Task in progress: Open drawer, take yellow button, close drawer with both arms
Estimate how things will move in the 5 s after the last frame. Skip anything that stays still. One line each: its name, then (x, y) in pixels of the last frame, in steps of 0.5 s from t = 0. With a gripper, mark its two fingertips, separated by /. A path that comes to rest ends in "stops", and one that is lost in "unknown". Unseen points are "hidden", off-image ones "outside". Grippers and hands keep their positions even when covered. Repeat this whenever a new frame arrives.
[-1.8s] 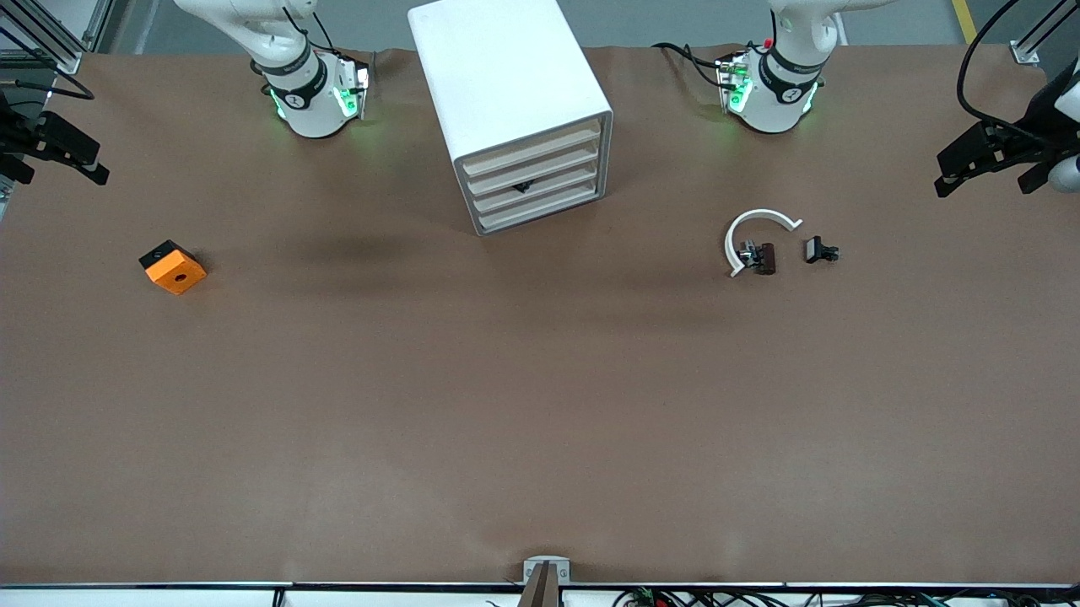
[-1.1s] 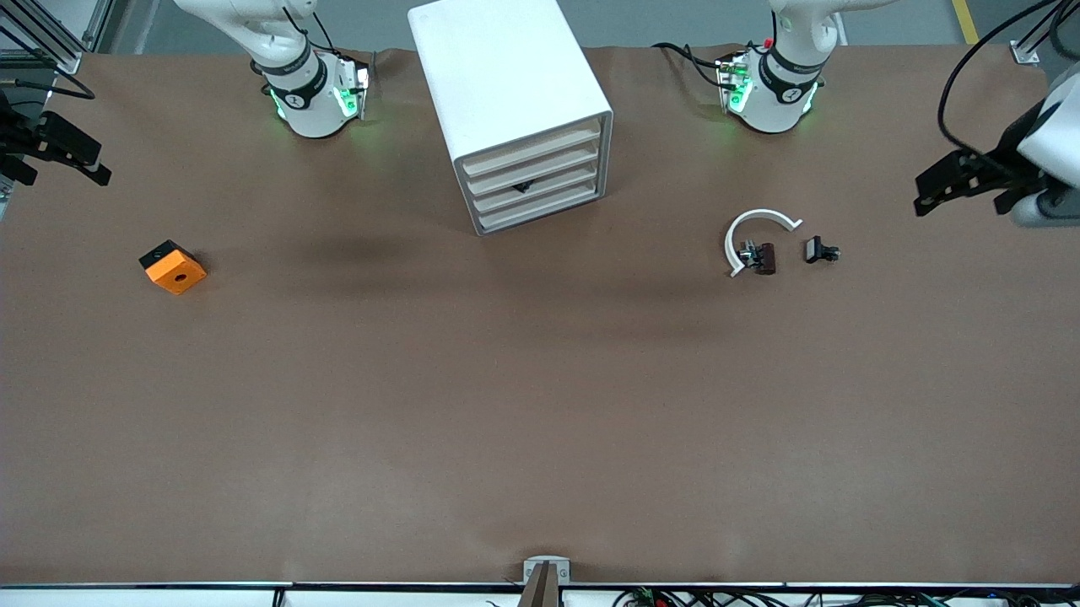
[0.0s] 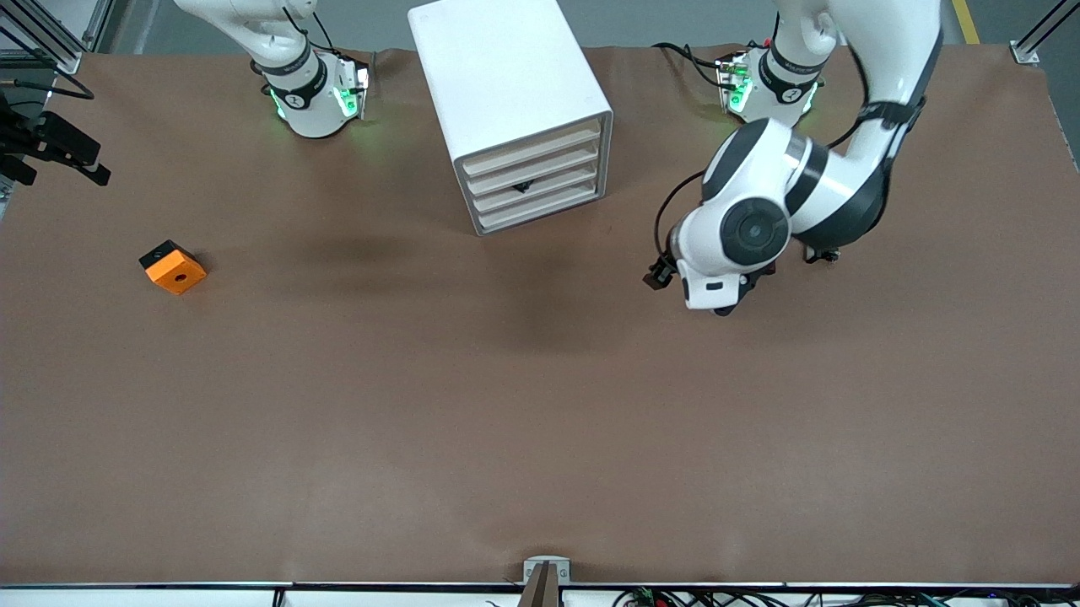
white drawer: (518, 103) (518, 103) (518, 103) (518, 103) (518, 103) (518, 103) (518, 103) (520, 109) (529, 138) (541, 175) (545, 189)
yellow button with black body: hidden hidden hidden hidden hidden hidden hidden hidden (540, 167) (542, 179) (545, 192)
robot's left gripper: (654, 269)/(685, 228) (604, 240)/(614, 193) (582, 221)/(590, 178) (582, 196)/(589, 154) (569, 185)/(569, 150) (568, 171)/(567, 144) (551, 151)/(551, 131) (550, 144)/(550, 139) (562, 180)/(562, 174) (570, 216)/(570, 210) (580, 249)/(577, 227)
robot's right gripper: (36, 179)/(105, 180) (35, 179)/(104, 179) (35, 178)/(104, 178) (35, 178)/(104, 178) (35, 178)/(104, 178) (39, 180)/(107, 181) (85, 231)/(146, 232) (88, 241)/(148, 242) (85, 239)/(145, 241) (123, 238)/(181, 246) (281, 211)/(332, 233)

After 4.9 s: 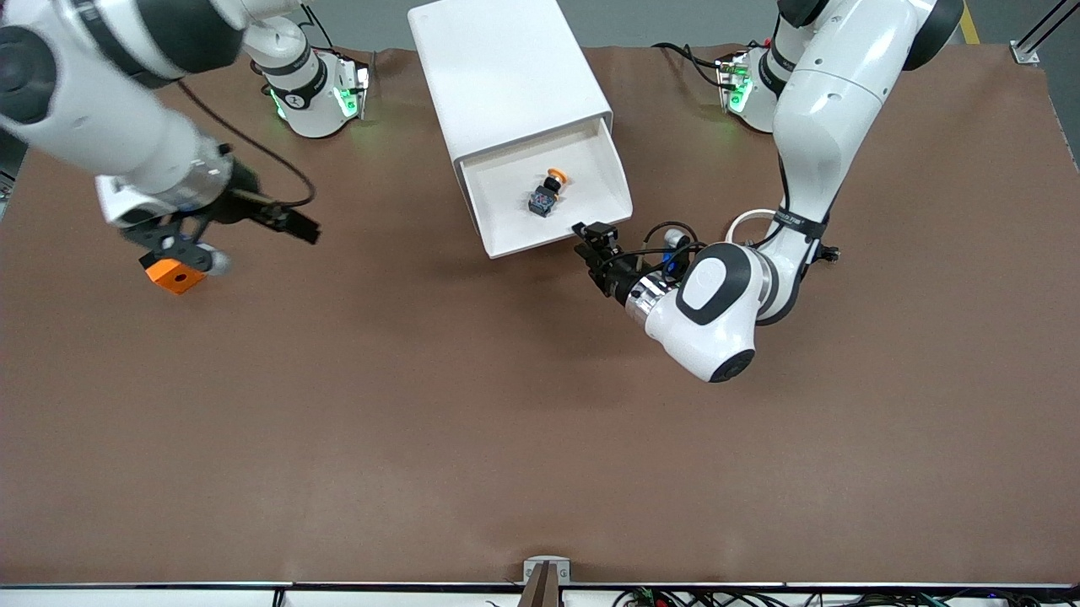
white drawer: (545, 189) (545, 189) (545, 189) (545, 189) (545, 189) (545, 189) (545, 189) (544, 186) (542, 179) (537, 164) (529, 137)
yellow button with black body: (545, 192) (545, 192) (545, 192) (545, 192) (545, 192) (545, 192) (541, 200) (496, 230) (379, 285) (291, 323) (259, 329)
robot's left gripper: (577, 243)/(575, 226) (607, 293)/(606, 245) (664, 327)/(684, 276) (739, 349)/(779, 313) (777, 353)/(827, 329) (746, 336)/(796, 322) (692, 295)/(743, 287) (614, 268)/(663, 259) (579, 263)/(625, 253) (557, 212)/(602, 200) (540, 174)/(585, 162)
robot's right gripper: (260, 216)/(312, 236) (407, 168)/(455, 195) (490, 171)/(533, 199) (522, 180)/(562, 208) (522, 186)/(562, 213) (530, 189)/(566, 212) (540, 201)/(559, 212) (474, 232)/(496, 242) (341, 295)/(365, 302) (269, 341)/(291, 345) (224, 345)/(244, 349)

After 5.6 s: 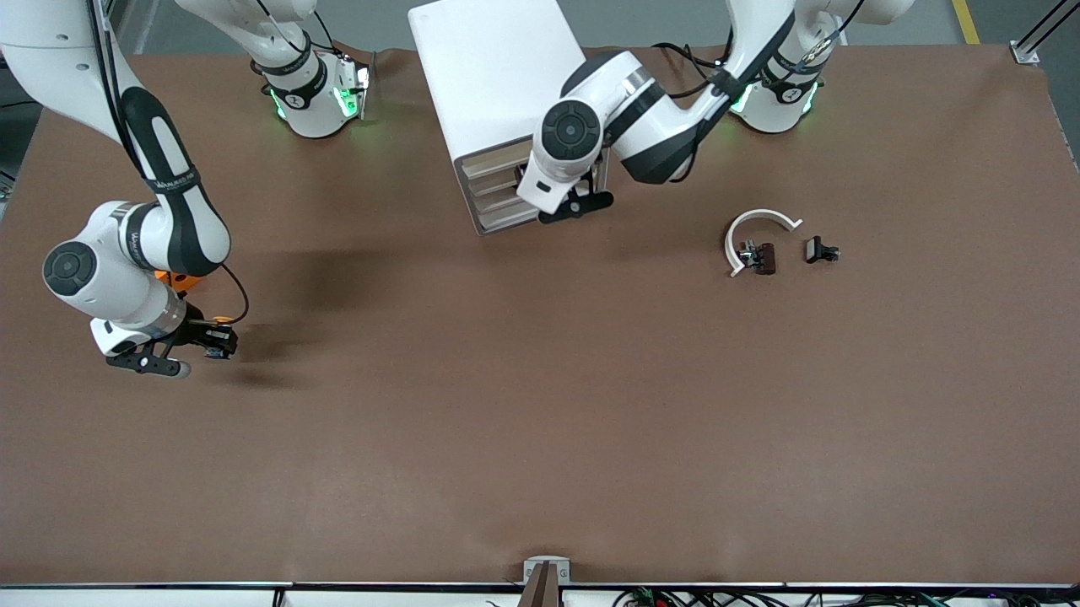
robot's left gripper: (534, 178)/(579, 165) (605, 275)/(652, 254) (733, 336)/(788, 318) (836, 326)/(901, 316) (862, 291)/(932, 281) (872, 249)/(949, 242) (913, 216)/(992, 216) (914, 191)/(992, 191) (907, 191)/(983, 191) stops
robot's right gripper: (211, 346)/(230, 349) (216, 355)/(234, 357) (213, 355)/(237, 357) (197, 357)/(240, 360) (158, 338)/(208, 338) (84, 315)/(148, 310) (45, 291)/(116, 287) (26, 235)/(101, 237) (23, 228)/(95, 232) (30, 218)/(97, 223) (48, 194)/(113, 195)

